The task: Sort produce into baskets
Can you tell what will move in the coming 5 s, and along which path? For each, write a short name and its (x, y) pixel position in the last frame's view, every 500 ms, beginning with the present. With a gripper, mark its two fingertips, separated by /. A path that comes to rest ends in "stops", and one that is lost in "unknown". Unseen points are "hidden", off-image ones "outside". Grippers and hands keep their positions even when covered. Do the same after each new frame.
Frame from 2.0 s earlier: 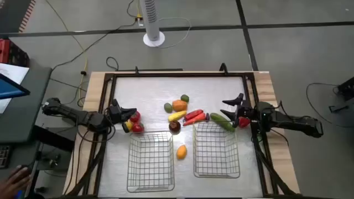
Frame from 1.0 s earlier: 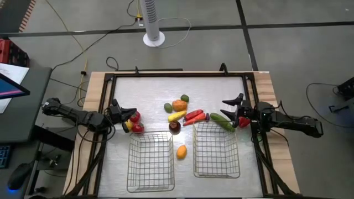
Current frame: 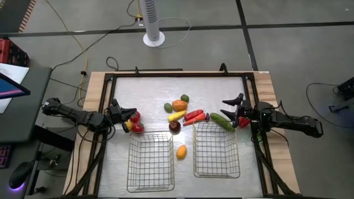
robot's left gripper: (137, 110)/(137, 110) (137, 110)/(137, 110) (137, 110)/(137, 110) (137, 110)/(137, 110) (134, 104)/(134, 104) (132, 101)/(132, 101) (130, 99)/(130, 99) (131, 98)/(131, 98) (135, 106)/(135, 106) (123, 117)/(125, 125) (124, 120)/(124, 130)
robot's right gripper: (220, 110)/(222, 102) (220, 110)/(222, 102) (220, 110)/(222, 102) (220, 110)/(222, 102) (220, 110)/(222, 102) (222, 106)/(224, 98) (226, 101)/(228, 93) (226, 98)/(229, 90) (217, 91)/(220, 83) (214, 92)/(217, 83) (214, 92)/(217, 83)

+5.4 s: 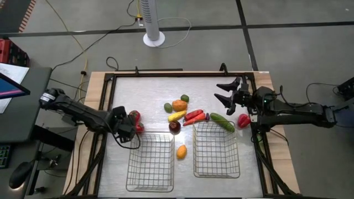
yellow lemon: hidden hidden hidden hidden hidden hidden (145, 142) (157, 146) (160, 150) stops
robot's left gripper: (128, 119)/(130, 129) (127, 118)/(129, 128) (127, 120)/(130, 128) (127, 119)/(132, 126) (123, 119)/(127, 124) (128, 108)/(133, 114) (145, 138)/(146, 146) (142, 131)/(144, 144) (122, 113)/(127, 124) (119, 110)/(123, 119) (119, 106)/(124, 113)

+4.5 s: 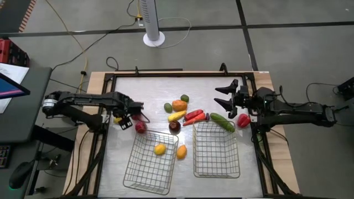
yellow lemon: (119, 118) (119, 118) (119, 118) (119, 118) (118, 117) (119, 113) (128, 106) (138, 124) (145, 140) (151, 143) (152, 143)
robot's left gripper: (119, 110)/(123, 119) (119, 106)/(124, 113) (116, 113)/(121, 120) (117, 112)/(121, 120) (115, 114)/(119, 122) (117, 115)/(119, 120) (124, 98)/(127, 103) (139, 127)/(141, 132) (140, 134)/(142, 144) (142, 117)/(144, 129) (130, 103)/(134, 113)

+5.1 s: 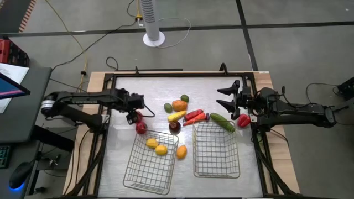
red tomato: (137, 117) (137, 117) (137, 116) (137, 115) (142, 105) (151, 125) (155, 149) (159, 159) stops
robot's left gripper: (129, 104)/(134, 113) (134, 110)/(138, 121) (134, 110)/(139, 120) (136, 109)/(140, 117) (139, 100)/(143, 107) (154, 117)/(155, 125) (150, 131)/(151, 144) (130, 113)/(133, 126) (133, 117)/(130, 130) (140, 120)/(136, 133) (142, 121)/(138, 133)

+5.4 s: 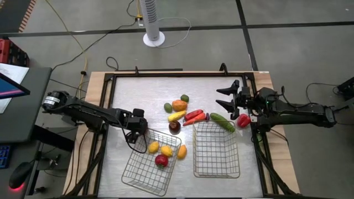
dark red apple: hidden hidden (150, 121) (150, 133) (156, 147) (157, 151) (159, 144) stops
robot's left gripper: (144, 122)/(141, 134) (141, 115)/(139, 125) (149, 108)/(150, 120) (151, 129)/(150, 141) (157, 141)/(155, 153) (158, 143)/(157, 156) (156, 123)/(159, 138) (161, 99)/(165, 112) (157, 83)/(163, 91) (154, 92)/(160, 100) (162, 105)/(166, 114)
robot's right gripper: (216, 100)/(216, 90) (216, 100)/(216, 90) (216, 100)/(216, 90) (216, 100)/(216, 90) (215, 100)/(216, 91) (215, 100)/(216, 91) (215, 100)/(216, 91) (215, 101)/(216, 91) (206, 96)/(209, 88) stops

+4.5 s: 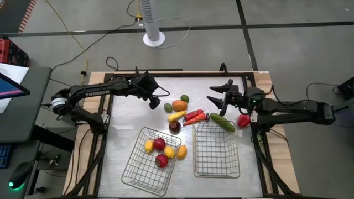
green avocado: (168, 108) (168, 108) (168, 108) hidden (165, 107) (165, 122) (165, 138) (164, 150) stops
robot's left gripper: (154, 92)/(160, 100) (162, 105)/(166, 114) (167, 102)/(170, 111) (168, 102)/(169, 111) (164, 103)/(165, 108) (165, 113)/(164, 119) (163, 141)/(161, 150) (167, 140)/(166, 152) (168, 119)/(170, 129) (171, 118)/(173, 126) (172, 113)/(177, 123)

